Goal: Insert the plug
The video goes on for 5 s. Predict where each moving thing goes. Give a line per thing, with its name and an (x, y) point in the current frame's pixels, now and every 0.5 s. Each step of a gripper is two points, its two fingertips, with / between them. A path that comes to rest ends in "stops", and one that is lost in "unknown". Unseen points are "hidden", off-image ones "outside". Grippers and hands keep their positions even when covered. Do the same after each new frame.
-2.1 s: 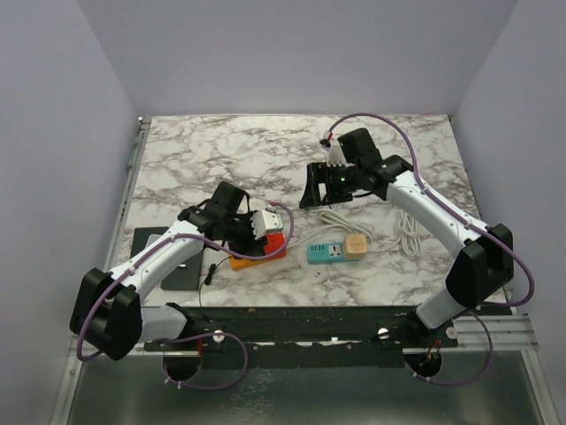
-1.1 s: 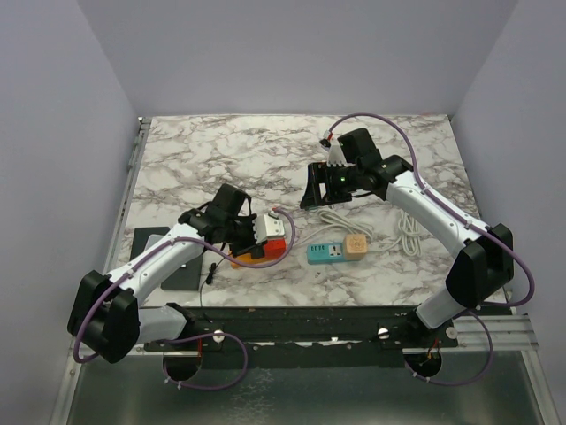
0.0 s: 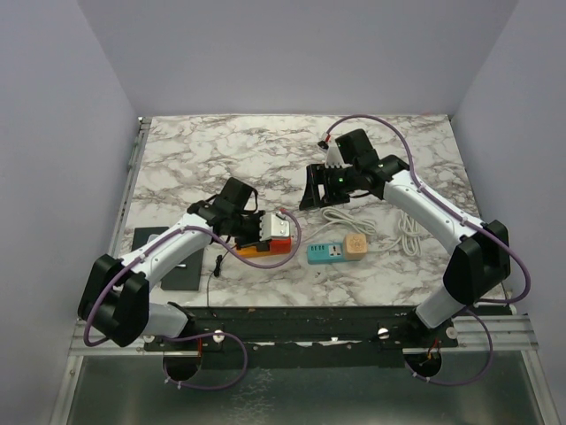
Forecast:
small teal plug: hidden hidden (311, 202) (311, 202) (311, 202) (312, 200) (314, 192) (315, 178) (315, 178) (315, 180) hidden
robot's left gripper: (261, 243)/(260, 248) (255, 240)/(257, 264) (259, 200)/(267, 230) (272, 174)/(284, 198) (306, 184)/(313, 209) (305, 191)/(308, 206) (303, 177)/(305, 188) (309, 166)/(310, 180) (310, 170)/(311, 184) stops
robot's right gripper: (301, 207)/(319, 205) (300, 206)/(321, 203) (301, 194)/(326, 191) (311, 191)/(336, 189) (346, 182)/(370, 189) (350, 181)/(373, 190) (341, 175)/(359, 185) (326, 165)/(337, 173) (314, 170)/(326, 175) (312, 172)/(320, 174) (314, 174)/(318, 175)

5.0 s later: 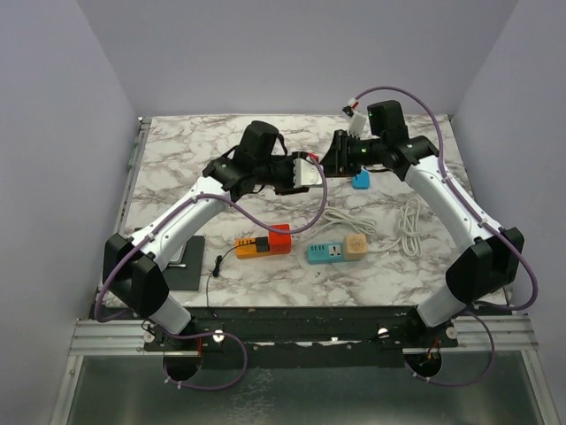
small teal plug: hidden (332, 197) hidden hidden hidden hidden hidden hidden hidden (337, 252) (337, 252)
robot's left gripper: (309, 173)/(309, 187) (276, 162)/(286, 194) (237, 170)/(256, 192) (223, 176)/(246, 191) (224, 173)/(247, 186) (224, 173)/(247, 187) (223, 174)/(246, 188) (222, 174)/(245, 187) (221, 176)/(244, 189) (217, 176)/(241, 188) (213, 175)/(238, 187)
robot's right gripper: (314, 174)/(318, 175) (329, 193)/(334, 190) (316, 231)/(318, 224) (335, 252)/(335, 245) (330, 249)/(329, 242) (330, 250)/(329, 244) (331, 252)/(330, 245) (332, 250)/(331, 243) (334, 252)/(332, 245) stops

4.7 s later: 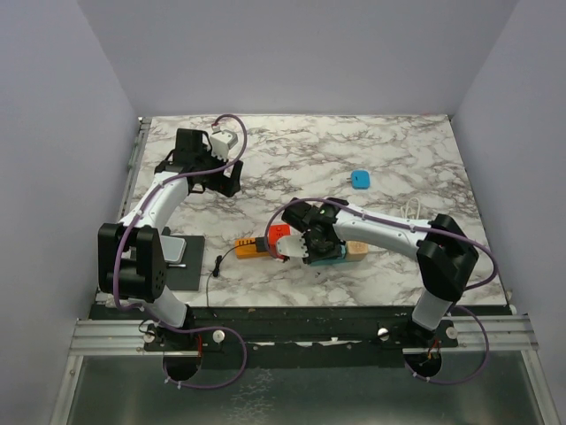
blue square plug: (360, 180) (360, 180) (360, 180) (360, 180) (360, 180) (360, 180) (360, 180) (360, 180) (348, 178) (321, 176) (288, 176)
robot's left gripper: (215, 176)/(239, 187) (213, 175)/(237, 186) (211, 167)/(236, 179) (212, 164)/(237, 176) (213, 163)/(238, 176) (215, 162)/(238, 175) (214, 162)/(238, 175) (212, 158)/(237, 172) (213, 149)/(237, 168) (238, 145)/(253, 173) (263, 166)/(269, 203)
robot's right gripper: (333, 255)/(331, 248) (333, 255)/(332, 248) (324, 256)/(321, 225) (337, 157)/(366, 142) (361, 168)/(388, 169) (351, 170)/(376, 175) (351, 167)/(372, 172) (352, 175)/(371, 179) (352, 177)/(367, 180) (309, 164)/(325, 166) (277, 170)/(293, 171)

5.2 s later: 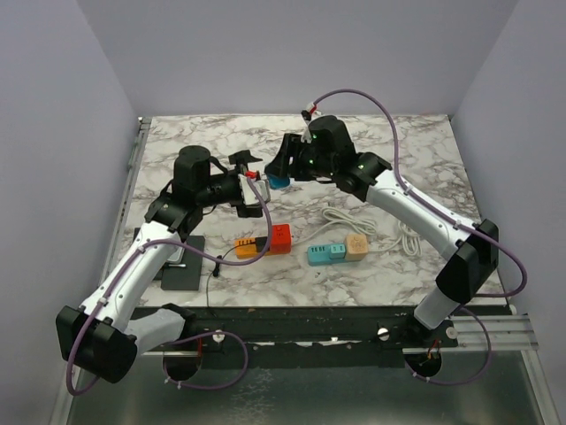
blue square plug: (279, 179) (273, 182) (272, 179) (267, 178) (268, 179) (270, 179) (272, 178) (275, 176) (278, 171) (294, 169) (308, 196)
robot's left gripper: (263, 161)/(271, 198) (264, 159)/(273, 195) (267, 163)/(272, 186) (265, 162)/(270, 189) (269, 164)/(272, 192) (274, 162)/(276, 191) (273, 160)/(276, 189) (274, 162)/(276, 191) (274, 162)/(277, 191) (267, 171)/(274, 209) (253, 219)/(253, 249)
robot's right gripper: (268, 171)/(284, 171) (258, 175)/(275, 175) (258, 170)/(274, 169) (282, 155)/(299, 152) (279, 176)/(280, 170) (266, 182)/(265, 179) (265, 182)/(264, 180) (262, 181)/(261, 179) (258, 182)/(258, 181) (286, 171)/(288, 168) (301, 206)/(303, 203)

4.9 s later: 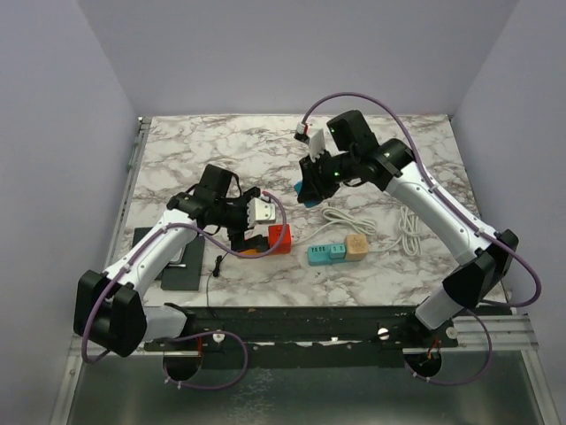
red cube socket: (279, 238) (279, 238) (279, 238) (281, 235) (286, 254) (288, 251) stops
small teal plug: (337, 252) (337, 252) (337, 252) (337, 252) (342, 263) stops
blue square plug: (307, 194) (310, 200) (318, 192) (321, 196) (325, 210) (320, 213) (307, 219) (300, 228) (298, 229) (294, 233) (293, 236)
teal power strip: (336, 253) (336, 253) (336, 253) (336, 253) (341, 265) stops
robot's left gripper: (259, 215)/(260, 246) (248, 237)/(246, 265) (251, 231)/(251, 258) (255, 231)/(252, 245) (266, 241)/(258, 253) (268, 216)/(256, 243) (263, 215)/(248, 245) (279, 257)/(268, 269) (281, 249)/(276, 256) stops
robot's right gripper: (299, 199)/(302, 196) (306, 204)/(309, 201) (312, 196)/(315, 193) (315, 200)/(318, 197) (318, 214)/(321, 212) (316, 218)/(320, 215) (298, 226)/(301, 223) (295, 235)/(298, 232) (292, 235)/(295, 232) (288, 243)/(290, 240) (288, 244)/(290, 240)

